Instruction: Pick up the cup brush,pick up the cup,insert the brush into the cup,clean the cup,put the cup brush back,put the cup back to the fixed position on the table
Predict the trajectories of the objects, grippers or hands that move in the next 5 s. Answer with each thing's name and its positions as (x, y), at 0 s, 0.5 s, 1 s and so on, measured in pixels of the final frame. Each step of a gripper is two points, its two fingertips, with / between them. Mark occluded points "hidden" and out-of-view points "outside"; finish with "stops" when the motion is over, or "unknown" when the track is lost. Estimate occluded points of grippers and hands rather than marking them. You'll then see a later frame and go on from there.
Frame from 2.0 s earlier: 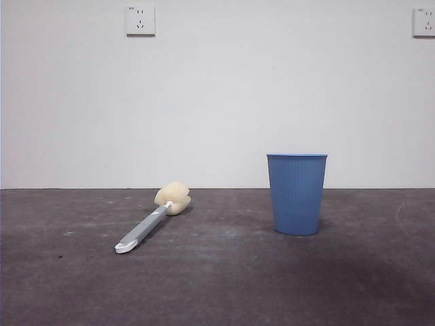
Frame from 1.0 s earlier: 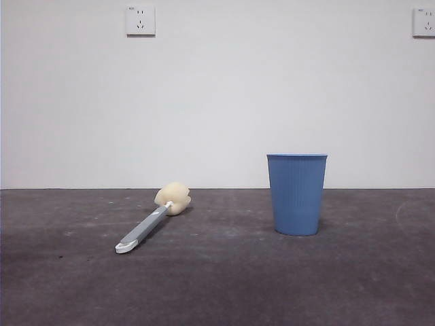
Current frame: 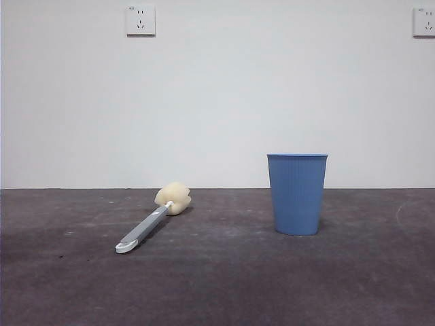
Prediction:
cup brush with grey handle and cream sponge: (157, 215) (157, 215) (157, 215) (157, 215) (162, 216) (161, 146) (135, 50) (115, 31) (116, 32) (118, 32) (123, 57)
blue ribbed cup: (297, 194) (297, 194) (297, 194) (297, 194) (297, 194) (297, 194) (297, 194) (297, 194) (297, 194) (294, 187) (347, 146)
left gripper: outside (67, 101)/(121, 77) (112, 204)/(170, 207) (110, 228)/(163, 234) (120, 236)/(147, 243) (117, 161)/(128, 167) (81, 63)/(91, 65) (51, 45)/(60, 44) (48, 46)/(58, 45) (45, 48)/(54, 47) (7, 66)/(14, 67)
right gripper: outside outside outside outside outside outside (332, 108)/(389, 145) (283, 179)/(343, 185) (262, 185)/(318, 191) (269, 183)/(308, 187) (331, 162)/(360, 148)

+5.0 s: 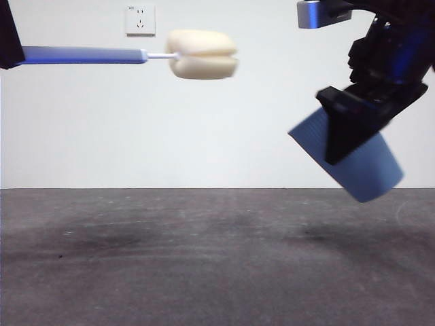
cup brush with grey handle and cream sponge: (121, 56) (163, 83) (187, 120) (172, 133) (159, 116) (211, 138) (128, 102) (119, 103) (130, 149) (156, 210) (155, 218)
blue ribbed cup: (347, 147) (343, 134) (327, 143) (322, 144) (323, 143) (322, 143) (323, 133) (333, 46) (360, 1) (375, 2) (354, 34)
left gripper: (7, 65)/(13, 67) (35, 89)/(44, 90) (95, 121)/(102, 122) (74, 127)/(82, 129) (22, 95)/(28, 98) (145, 143)/(153, 145) outside outside (90, 167)/(102, 174) (127, 234)/(144, 239) (126, 230)/(164, 225)
right gripper: (330, 162)/(360, 149) (346, 164)/(345, 134) (338, 180)/(323, 138) (337, 184)/(316, 138) (338, 184)/(317, 138) (335, 183)/(316, 137) (330, 184)/(318, 139) outside outside outside (316, 16)/(379, 29)

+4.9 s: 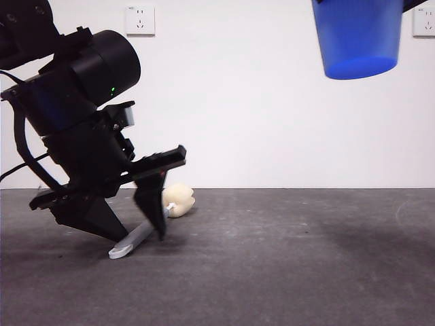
blue ribbed cup: (358, 22) (329, 117) (312, 182) (306, 196) stops
left gripper: (126, 239)/(162, 238) (124, 162)/(182, 128) (95, 58)/(146, 0) (87, 68)/(139, 0) (79, 75)/(129, 5) (68, 83)/(109, 28) (73, 74)/(89, 51) (74, 70)/(86, 57) outside outside outside
right gripper: (319, 2)/(384, 15) (295, 115)/(346, 126) (285, 178)/(326, 185) (280, 193)/(323, 196) (285, 174)/(342, 182) (334, 110)/(391, 134) (382, 4)/(399, 29) (389, 17)/(399, 31) (392, 24)/(399, 32) stops

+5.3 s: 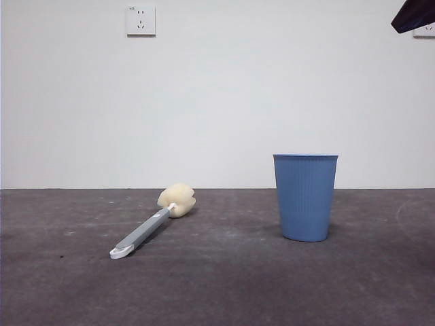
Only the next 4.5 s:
right gripper: (392, 24)/(399, 32) (392, 24)/(399, 32) (392, 24)/(399, 32) (392, 24)/(399, 32) (408, 22)/(415, 30) outside outside outside outside outside

